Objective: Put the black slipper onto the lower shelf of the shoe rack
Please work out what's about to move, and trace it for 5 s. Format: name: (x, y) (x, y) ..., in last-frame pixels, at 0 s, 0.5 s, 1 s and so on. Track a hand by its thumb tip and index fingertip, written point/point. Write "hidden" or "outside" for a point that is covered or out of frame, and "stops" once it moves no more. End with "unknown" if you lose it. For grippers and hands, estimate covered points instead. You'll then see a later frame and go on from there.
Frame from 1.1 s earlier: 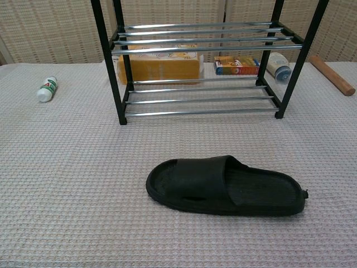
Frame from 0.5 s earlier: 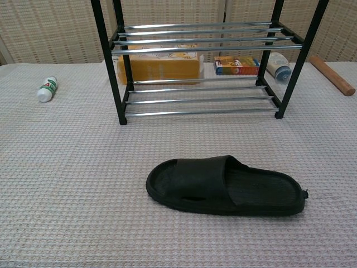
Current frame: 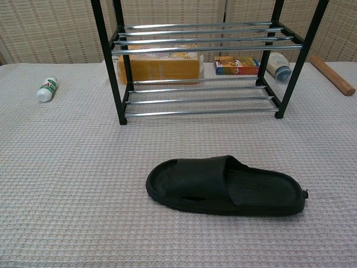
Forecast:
black slipper: (224, 187) (224, 187) (224, 187) (224, 187) (222, 185) (216, 176) (225, 149) (242, 108) (229, 94) (204, 90) (196, 92)
five-fingered robot hand: outside (344, 184)/(319, 105) (304, 217)/(264, 139) (283, 217)/(247, 143) (273, 217)/(242, 151) (264, 202)/(246, 164) (270, 176)/(263, 152) (279, 136)/(277, 115) (257, 119)/(259, 101) (228, 112)/(230, 95) (222, 113)/(223, 82)

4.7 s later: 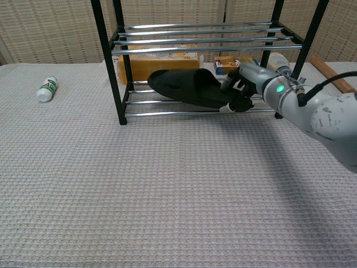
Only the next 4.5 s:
black slipper: (197, 89) (195, 94) (194, 97) (193, 97) (189, 97) (182, 98) (178, 97) (177, 97) (173, 98) (172, 98)
five-fingered robot hand: (220, 110)/(222, 89) (223, 115)/(224, 77) (230, 121)/(229, 73) (235, 128)/(231, 81) (226, 138)/(217, 87) (211, 147)/(199, 93) (203, 152)/(189, 96) (206, 152)/(191, 97) (194, 153)/(177, 96) (216, 143)/(197, 80)

